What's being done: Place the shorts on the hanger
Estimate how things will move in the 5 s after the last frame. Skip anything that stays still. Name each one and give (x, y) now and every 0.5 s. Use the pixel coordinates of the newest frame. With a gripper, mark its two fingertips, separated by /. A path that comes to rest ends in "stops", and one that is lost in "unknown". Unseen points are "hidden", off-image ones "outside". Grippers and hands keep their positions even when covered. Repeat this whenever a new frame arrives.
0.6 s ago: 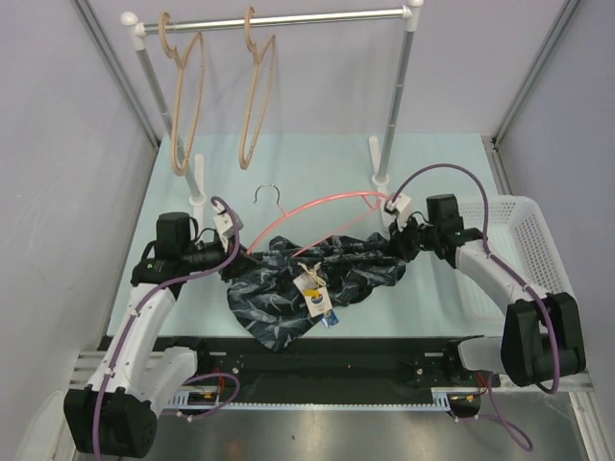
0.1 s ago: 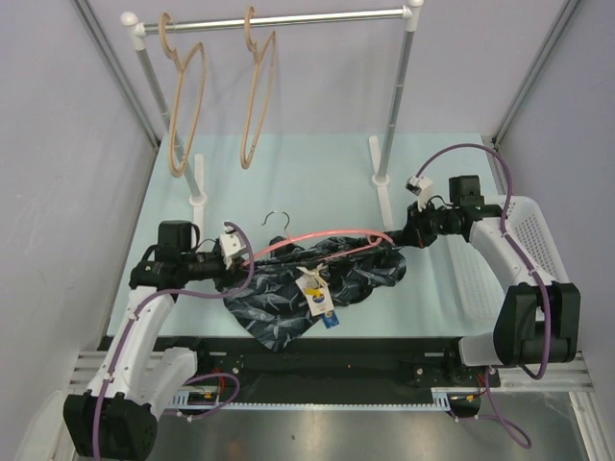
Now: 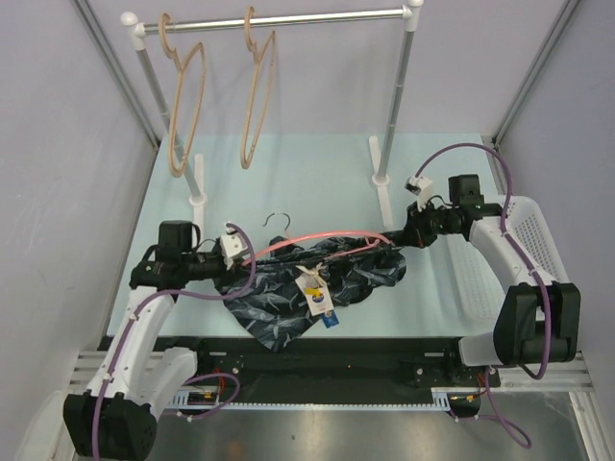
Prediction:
dark leaf-patterned shorts: (307, 284) (307, 283) (307, 282) (307, 283) (307, 283) (314, 282) (334, 245) (353, 181) (358, 144) stops
pink hanger with metal hook: (313, 245) (313, 246) (313, 247) (311, 249) (309, 251) (315, 246) (353, 195) (378, 109) (376, 61) stops
robot's left gripper: (250, 268)/(251, 271) (248, 267)/(250, 270) (248, 265)/(250, 269) (249, 268)/(251, 271) (253, 264)/(254, 268) (255, 257)/(257, 262) (248, 220)/(264, 256) (247, 215)/(265, 252) (247, 219)/(265, 256) (245, 221)/(264, 255) (243, 224)/(263, 252)
robot's right gripper: (399, 240)/(399, 240) (381, 236)/(381, 236) (373, 231)/(386, 214) (365, 241)/(375, 215) (332, 260)/(333, 234) (331, 251)/(331, 248) (380, 217)/(382, 214) (393, 116)/(396, 114) (389, 81)/(392, 79) (388, 72)/(391, 71) (378, 81)/(407, 67)

